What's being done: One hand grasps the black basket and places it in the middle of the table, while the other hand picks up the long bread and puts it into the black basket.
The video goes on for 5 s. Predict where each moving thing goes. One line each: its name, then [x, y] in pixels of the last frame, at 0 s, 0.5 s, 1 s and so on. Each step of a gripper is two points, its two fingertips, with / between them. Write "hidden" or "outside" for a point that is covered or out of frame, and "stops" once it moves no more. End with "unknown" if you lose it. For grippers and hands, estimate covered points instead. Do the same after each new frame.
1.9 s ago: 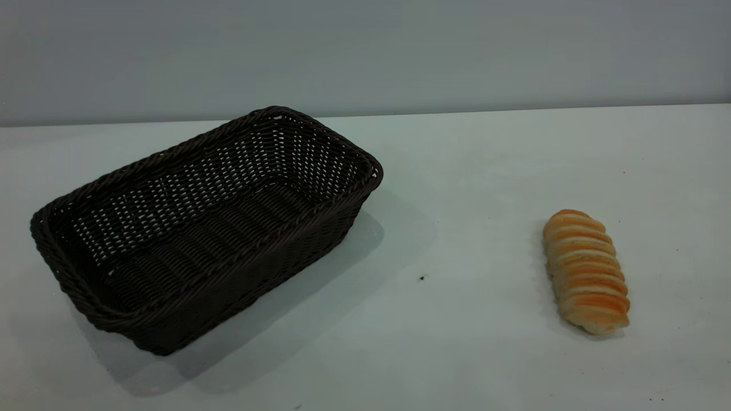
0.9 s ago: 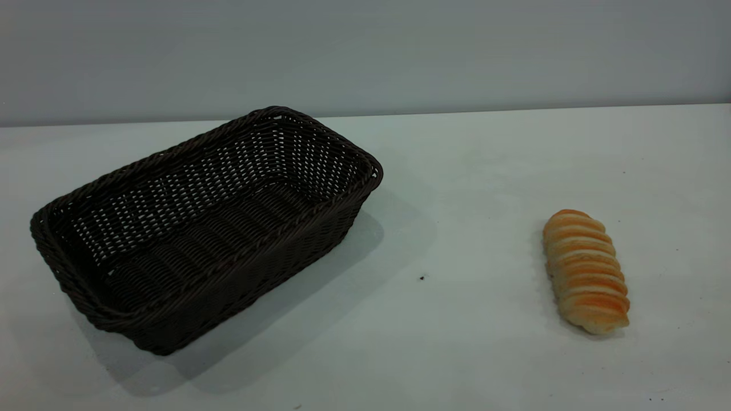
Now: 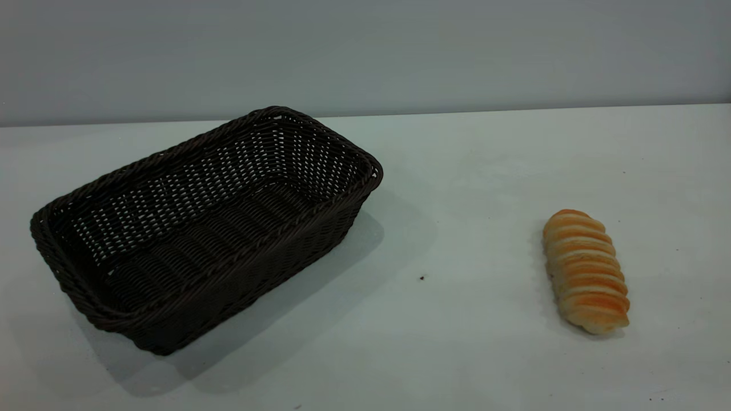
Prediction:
black wicker basket: [206, 228] [206, 228] [206, 228] [206, 228] [206, 228] [206, 228] [206, 224] [256, 162] [284, 176] [303, 214] [318, 242]
robot's left gripper: outside outside outside outside/[34, 203] [28, 271]/[81, 241] [70, 320]/[115, 290] [96, 302]/[108, 293] [118, 182]/[130, 178] [204, 229]/[214, 226] [205, 243]/[215, 240] [180, 224]/[221, 210]

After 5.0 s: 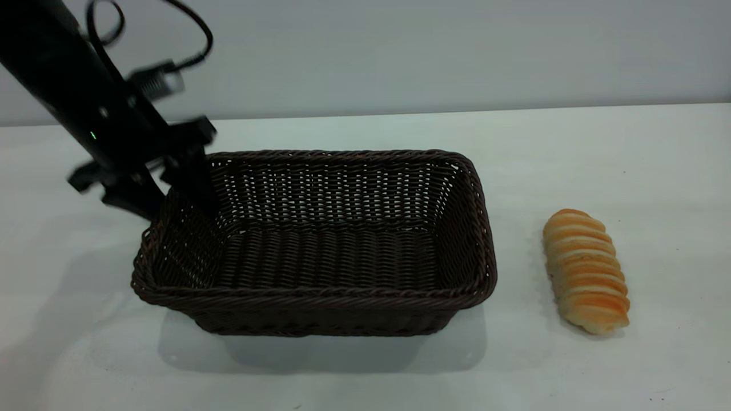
long ridged bread: [586, 272] [586, 272] [586, 272] [582, 247] [579, 223] [477, 161] [393, 210] [350, 255] [338, 263] stops
robot's left gripper: [180, 224]/[221, 210] [87, 110]/[138, 100] [59, 55]/[113, 44] [56, 62]/[110, 51] [55, 62]/[110, 51] [55, 63]/[110, 51] [52, 68]/[107, 57] [46, 73]/[101, 63] outside outside outside
robot's right gripper: outside outside [654, 189]/[703, 193] [591, 257]/[634, 257] [594, 283]/[610, 284] [516, 142]/[519, 142] [379, 194]/[393, 192] [436, 117]/[476, 114] outside outside outside

